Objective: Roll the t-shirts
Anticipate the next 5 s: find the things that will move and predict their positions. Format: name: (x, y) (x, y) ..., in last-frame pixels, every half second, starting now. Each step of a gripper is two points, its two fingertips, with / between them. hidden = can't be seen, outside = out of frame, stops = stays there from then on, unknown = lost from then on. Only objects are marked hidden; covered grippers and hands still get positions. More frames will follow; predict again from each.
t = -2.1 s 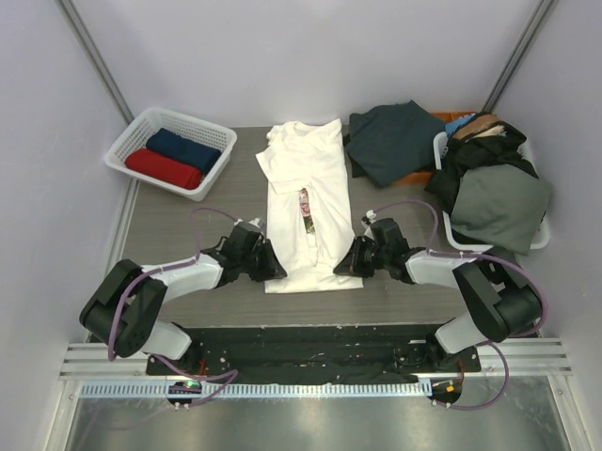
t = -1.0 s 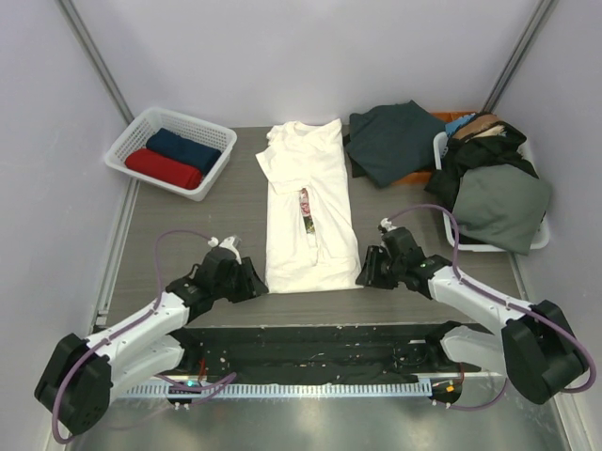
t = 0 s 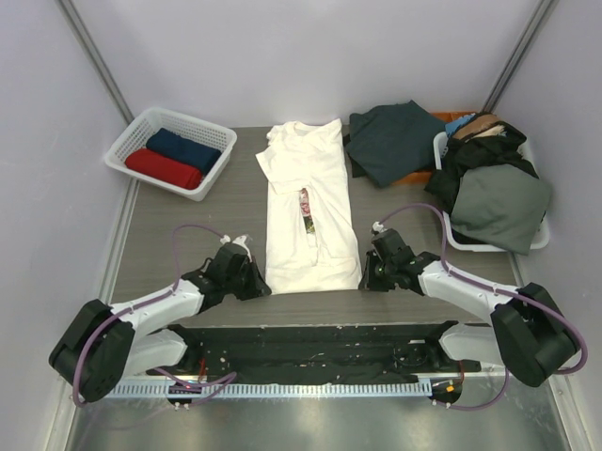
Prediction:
robot's left gripper: (270, 291)/(270, 291) (267, 293)/(268, 293) (271, 289)/(271, 289) (268, 283)/(268, 283) (268, 275)/(268, 275) (268, 266)/(268, 266) (268, 256)/(268, 256) (265, 253)/(266, 252) (261, 251)/(267, 246) (266, 233)/(268, 232) (301, 248)/(301, 248)
robot's right gripper: (361, 287)/(361, 287) (364, 288)/(364, 288) (360, 282)/(360, 282) (362, 276)/(362, 276) (363, 265)/(363, 265) (363, 256)/(363, 256) (361, 249)/(361, 249) (358, 241)/(358, 241) (355, 238)/(363, 240) (355, 219)/(356, 219) (315, 251)/(315, 251)

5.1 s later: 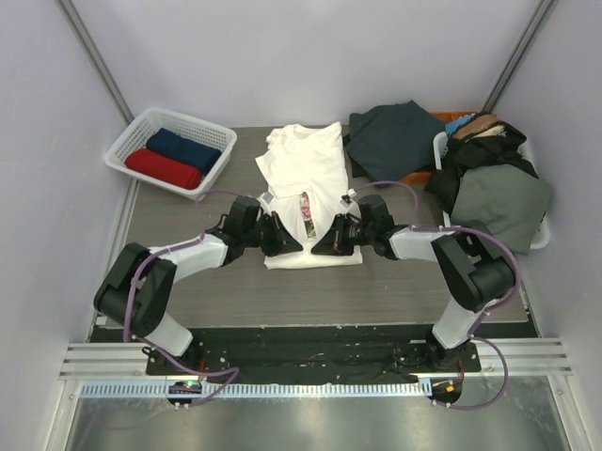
white t-shirt: (308, 199) (306, 199) (304, 199) (304, 199) (304, 199) (304, 199) (305, 199) (305, 203) stops
robot's left gripper: (301, 247)/(301, 247) (290, 249)/(290, 249) (275, 249)/(278, 247) (256, 256)/(264, 253) (252, 269)/(261, 267) (253, 267)/(260, 265) (262, 264)/(263, 264) (263, 266)/(264, 266) (262, 282)/(262, 282) (265, 272)/(265, 271) (261, 256)/(261, 255)
robot's right gripper: (314, 251)/(314, 251) (326, 249)/(326, 249) (342, 248)/(342, 248) (353, 252)/(361, 254) (353, 272)/(361, 272) (350, 266)/(356, 266) (353, 266)/(353, 266) (354, 263)/(354, 263) (359, 278)/(360, 278) (353, 268)/(354, 268) (354, 254)/(354, 254)

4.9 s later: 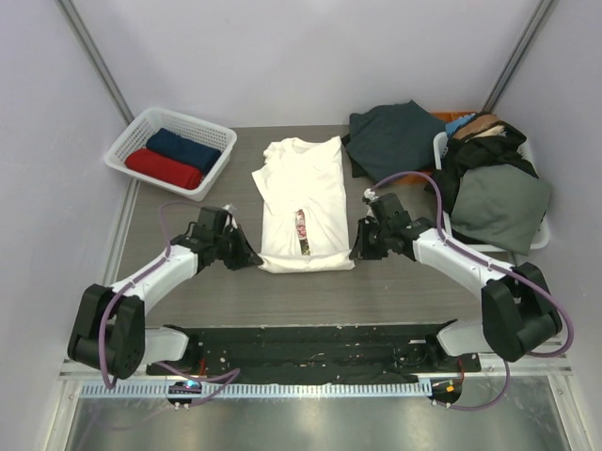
robot's left gripper: (261, 261)/(261, 261) (263, 250)/(263, 250) (262, 249)/(262, 249) (263, 245)/(263, 245) (255, 237)/(261, 233) (273, 232)/(273, 232) (292, 243)/(293, 243) (277, 240)/(278, 240) (261, 246)/(267, 243) (258, 267)/(265, 265) (260, 265)/(267, 263)
robot's right gripper: (353, 257)/(353, 257) (353, 245)/(353, 245) (351, 243)/(351, 243) (352, 243)/(352, 243) (346, 229)/(357, 231) (331, 230)/(331, 230) (310, 245)/(310, 245) (331, 238)/(331, 238) (346, 238)/(354, 240) (353, 260)/(362, 261) (351, 263)/(361, 263)

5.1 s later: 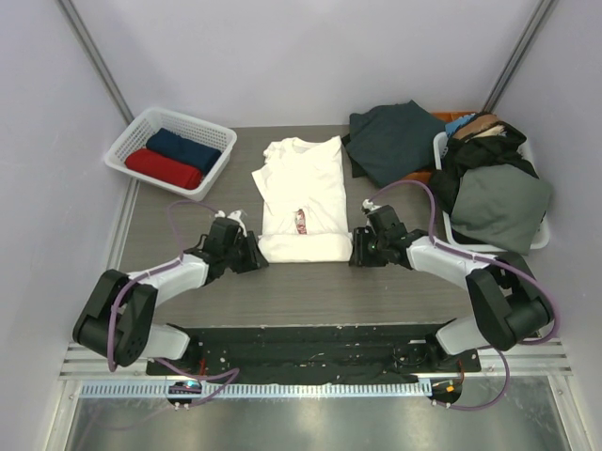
white t-shirt: (304, 203) (304, 203) (304, 203) (304, 216) (305, 222) (304, 219) (303, 215) (302, 212) (302, 214) (302, 219) (302, 223)
robot's left gripper: (260, 265)/(267, 263) (262, 260)/(267, 259) (265, 261)/(265, 261) (265, 280)/(266, 280) (267, 278)/(268, 277) (266, 267)/(266, 267) (265, 257)/(265, 257) (265, 247)/(265, 247) (265, 242)/(265, 242) (263, 247)/(264, 247) (260, 258)/(260, 258)
robot's right gripper: (351, 263)/(361, 262) (349, 260)/(354, 260) (350, 260)/(350, 260) (355, 277)/(355, 277) (354, 277)/(354, 277) (351, 261)/(351, 261) (351, 246)/(351, 246) (350, 238)/(350, 238) (349, 236)/(349, 236) (350, 244)/(350, 244) (354, 251)/(354, 251)

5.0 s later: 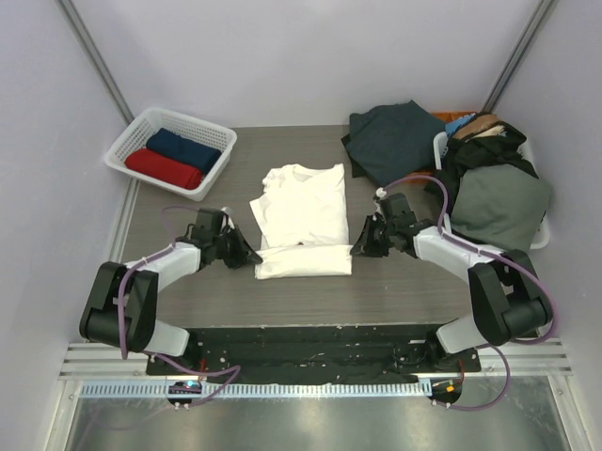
robot's left gripper: (260, 259)/(260, 259) (257, 253)/(261, 250) (248, 233)/(255, 229) (290, 252)/(290, 252) (298, 249)/(298, 249) (275, 246)/(275, 246) (253, 242)/(259, 240) (253, 267)/(261, 264) (252, 270)/(262, 266) (260, 266)/(261, 266) (263, 276)/(263, 276)
robot's right gripper: (354, 252)/(354, 252) (351, 246)/(358, 248) (352, 227)/(360, 228) (313, 246)/(313, 246) (308, 254)/(308, 254) (331, 245)/(331, 245) (349, 239)/(357, 242) (347, 267)/(355, 267) (345, 267)/(353, 266) (347, 265)/(347, 265) (349, 272)/(349, 272)

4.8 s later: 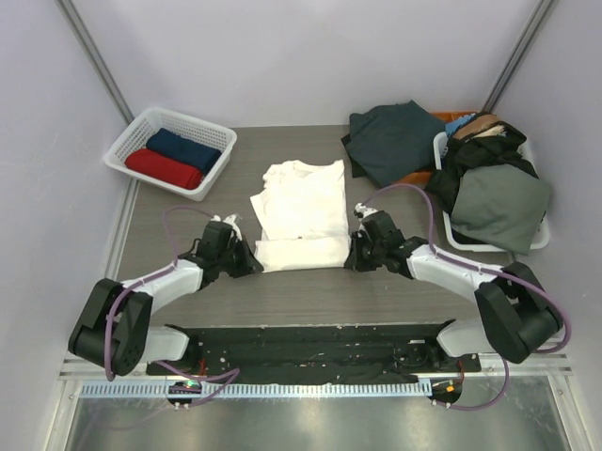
white t-shirt: (302, 218) (306, 230) (308, 232) (308, 225) (309, 216) (309, 209) (309, 200) (309, 193) (309, 195) (309, 216) (309, 237)
robot's left gripper: (262, 268)/(262, 268) (263, 281)/(263, 280) (266, 276)/(266, 276) (264, 263)/(265, 263) (267, 249)/(267, 249) (268, 233)/(268, 233) (268, 218)/(268, 218) (271, 206)/(271, 206) (270, 210)/(270, 209) (269, 235)/(269, 235) (263, 256)/(263, 256)
robot's right gripper: (347, 266)/(347, 266) (354, 283)/(354, 283) (352, 279)/(352, 279) (353, 265)/(353, 265) (354, 247)/(354, 247) (352, 234)/(352, 234) (350, 218)/(350, 218) (348, 209)/(349, 210) (348, 212)/(348, 212) (352, 237)/(353, 237) (358, 256)/(358, 256)

